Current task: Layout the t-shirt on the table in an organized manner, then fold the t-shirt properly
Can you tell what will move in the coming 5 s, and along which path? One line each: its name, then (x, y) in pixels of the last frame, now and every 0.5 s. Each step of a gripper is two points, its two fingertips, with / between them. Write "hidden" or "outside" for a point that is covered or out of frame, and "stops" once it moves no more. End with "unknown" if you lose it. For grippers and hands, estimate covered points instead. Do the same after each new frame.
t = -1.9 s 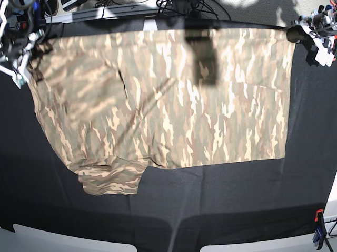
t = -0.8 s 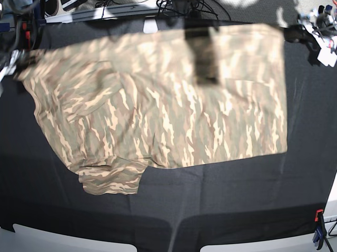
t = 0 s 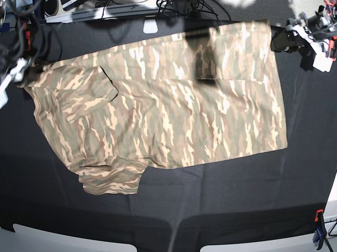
robot's left gripper: (283, 48)/(274, 47) (277, 47)/(268, 42) (266, 57)/(255, 48) (266, 81)/(256, 74) (266, 81)/(256, 74) (266, 81)/(255, 74) (266, 81)/(256, 74) (269, 83)/(258, 76) (273, 85)/(262, 74) (258, 36)/(249, 23) (241, 46)/(231, 34)
robot's right gripper: (36, 75)/(25, 79) (57, 68)/(48, 74) (46, 86)/(32, 94) (73, 104)/(60, 108) (112, 89)/(100, 98) (96, 96)/(96, 96) (96, 122)/(96, 123) (89, 140)/(88, 140) (98, 144)/(84, 151) (96, 142)/(82, 149) (80, 100)/(71, 112)

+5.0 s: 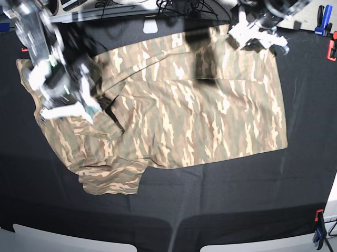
camouflage t-shirt: (159, 104) (159, 104) (159, 104) (159, 104) (159, 104) (158, 103) (158, 103) (158, 103) (157, 102) (155, 100) (152, 98)
robot's left gripper: (241, 46)/(231, 34) (240, 47)/(229, 36) (240, 47)/(229, 36) (240, 47)/(229, 36) (240, 47)/(229, 36) (241, 46)/(230, 35) (246, 39)/(235, 28) (244, 39)/(233, 29) (242, 39)/(231, 29) (242, 39)/(231, 29) (252, 37)/(241, 27)
robot's right gripper: (80, 100)/(71, 112) (59, 63)/(52, 75) (57, 69)/(51, 82) (70, 68)/(66, 80) (63, 73)/(63, 73) (59, 45)/(59, 45) (63, 51)/(60, 60) (66, 57)/(62, 69) (73, 63)/(70, 72) (56, 71)/(56, 71) (61, 44)/(61, 45)

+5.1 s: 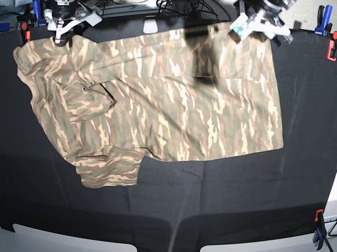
robot's left gripper: (252, 35)/(241, 24) (257, 23)/(248, 13) (271, 28)/(262, 19) (282, 41)/(271, 33) (266, 40)/(256, 32) (274, 40)/(265, 33) (271, 54)/(261, 47) (273, 49)/(264, 42) (298, 49)/(289, 43) (298, 54)/(288, 49) (243, 33)/(234, 25)
robot's right gripper: (59, 45)/(59, 46) (58, 40)/(58, 41) (58, 40)/(58, 41) (58, 40)/(58, 40) (62, 37)/(62, 38) (64, 32)/(63, 35) (64, 32)/(64, 36) (62, 37)/(61, 40) (72, 41)/(70, 44) (72, 27)/(71, 31) (73, 22)/(72, 26)

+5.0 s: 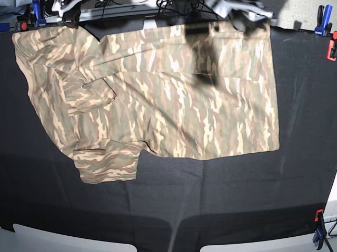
robot's left gripper: (243, 33)/(234, 25) (243, 35)/(235, 27) (250, 28)/(242, 20) (257, 26)/(250, 18) (260, 32)/(254, 26) (266, 32)/(265, 32) (282, 40)/(282, 40) (290, 39)/(282, 33) (300, 39)/(292, 33) (317, 50)/(309, 45) (322, 88)/(311, 84)
robot's right gripper: (73, 22)/(72, 26) (95, 20)/(93, 23) (111, 37)/(107, 40) (68, 67)/(63, 68) (70, 65)/(65, 66) (70, 65)/(65, 66) (68, 65)/(63, 67) (64, 71)/(59, 73) (59, 76)/(54, 78) (61, 80)/(56, 82) (73, 88)/(68, 90)

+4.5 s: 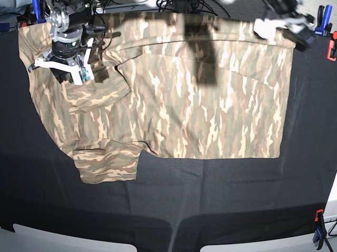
robot's left gripper: (317, 50)/(309, 45) (322, 88)/(311, 84) (272, 174)/(260, 168) (279, 161)/(270, 161) (286, 157)/(278, 158) (262, 147)/(254, 148) (262, 150)/(257, 151) (260, 150)/(259, 150) stops
robot's right gripper: (61, 80)/(56, 82) (73, 88)/(68, 90) (50, 103)/(45, 103) (60, 98)/(55, 99) (60, 98)/(55, 99) (60, 98)/(55, 99) (60, 102)/(55, 103) (50, 140)/(46, 140) (76, 136)/(70, 140) (79, 144)/(75, 151) (78, 147)/(74, 153)

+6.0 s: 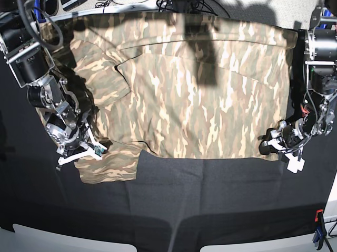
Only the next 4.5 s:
camouflage t-shirt: (152, 89) (153, 91) (158, 106) (160, 117) (159, 118) (154, 113) (148, 103) (144, 96) stops
robot's left gripper: (259, 150)/(259, 150) (260, 150)/(259, 150) (266, 164)/(266, 164) (267, 171)/(267, 171) (258, 172)/(258, 172) (252, 146)/(252, 146) (268, 138)/(268, 138) (266, 113)/(266, 112) stops
robot's right gripper: (81, 150)/(77, 156) (88, 158)/(88, 158) (81, 192)/(81, 192) (74, 202)/(74, 202) (70, 194)/(70, 195) (64, 166)/(64, 166) (60, 155)/(60, 155) (56, 128)/(56, 129) (56, 113)/(47, 125) (61, 155)/(45, 160)

